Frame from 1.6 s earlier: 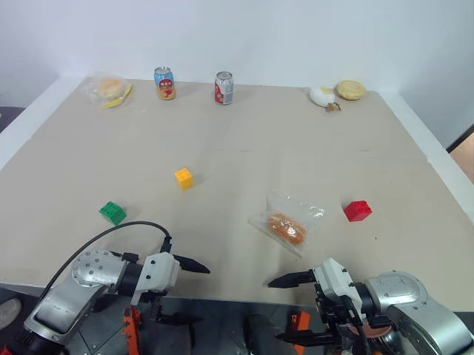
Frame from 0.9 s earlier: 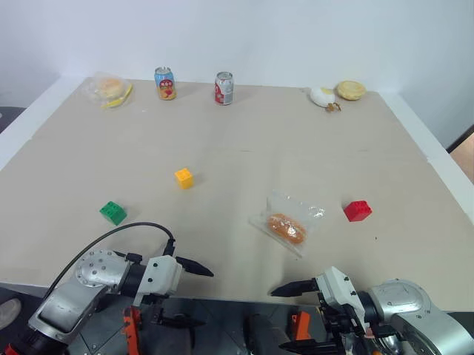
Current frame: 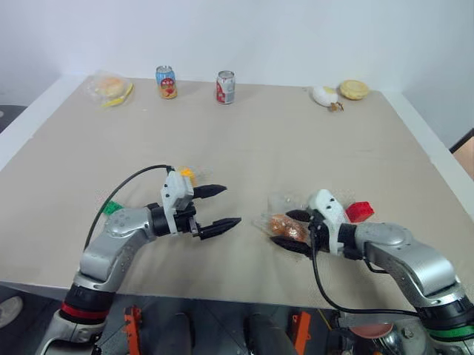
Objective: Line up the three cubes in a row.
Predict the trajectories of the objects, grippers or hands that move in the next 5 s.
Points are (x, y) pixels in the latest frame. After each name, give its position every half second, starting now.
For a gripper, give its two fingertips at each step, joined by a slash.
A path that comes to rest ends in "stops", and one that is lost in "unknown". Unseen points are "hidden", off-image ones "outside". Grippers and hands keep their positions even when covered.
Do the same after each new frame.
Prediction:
bread roll in clear bag: (287, 226) (331, 182) (376, 137) (417, 174) (428, 209) (429, 211) stops
red cube: (360, 212) (363, 213) (365, 214) (363, 212) (359, 210) (360, 211) (353, 212) (322, 223) (292, 234) (279, 243) (280, 243)
left gripper: (227, 188)/(241, 219) (250, 173)/(265, 204) (272, 159)/(288, 190) (299, 155)/(317, 188) (308, 160)/(325, 194) (297, 165)/(312, 199) (293, 169)/(307, 203) (265, 184)/(274, 218) (236, 199)/(241, 234) (227, 209)/(230, 246) (216, 210)/(221, 246)
right gripper: (285, 214)/(270, 237) (327, 176)/(317, 191) (369, 138)/(365, 145) (409, 168)/(403, 175) (413, 191)/(401, 196) (385, 190)/(352, 190) (349, 205)/(326, 212) (314, 217)/(302, 228) (280, 229)/(278, 244) (266, 235)/(269, 257) (259, 226)/(263, 257)

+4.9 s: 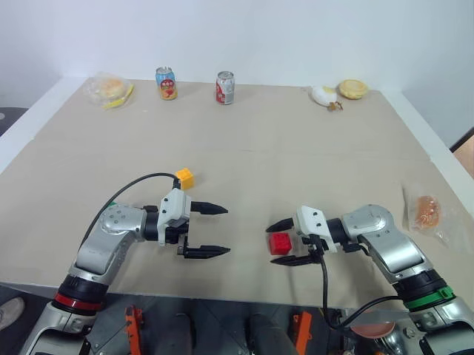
green cube: (114, 213) (113, 213) (113, 212) (109, 213) (118, 214) (154, 219) (208, 229) (231, 235) (235, 237) stops
left gripper: (229, 212)/(231, 249) (164, 204)/(178, 232) (98, 196)/(126, 215) (110, 200)/(134, 216) (128, 205)/(143, 216) (168, 213)/(175, 223) (226, 228)/(227, 242) (249, 234)/(248, 250) (252, 237)/(252, 253) (253, 237)/(253, 258) (253, 232)/(253, 266)
right gripper: (265, 231)/(270, 261) (236, 206)/(236, 239) (207, 180)/(203, 216) (203, 178)/(197, 215) (210, 176)/(204, 213) (234, 179)/(227, 216) (268, 190)/(257, 227) (282, 195)/(270, 231) (282, 191)/(270, 228) (282, 192)/(270, 229) (281, 197)/(271, 234)

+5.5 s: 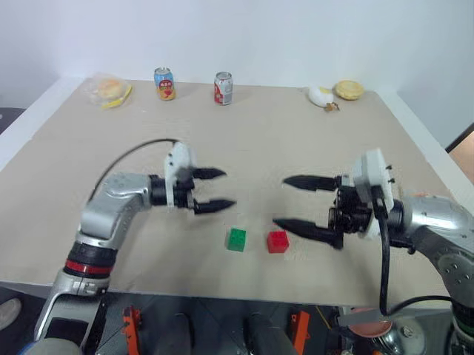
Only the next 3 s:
yellow cube: hidden (184, 177) (184, 178) (184, 203) (196, 231) (199, 237) (199, 240)
left gripper: (227, 174)/(237, 203) (184, 159)/(200, 177) (193, 173)/(201, 182) (200, 201)/(202, 214) (213, 231)/(212, 245) (216, 237)/(215, 251) (218, 231)/(216, 260)
right gripper: (282, 180)/(272, 220) (267, 172)/(256, 207) (265, 172)/(254, 206) (272, 180)/(263, 218) (274, 196)/(269, 237) (274, 200)/(270, 241) (274, 201)/(270, 242)

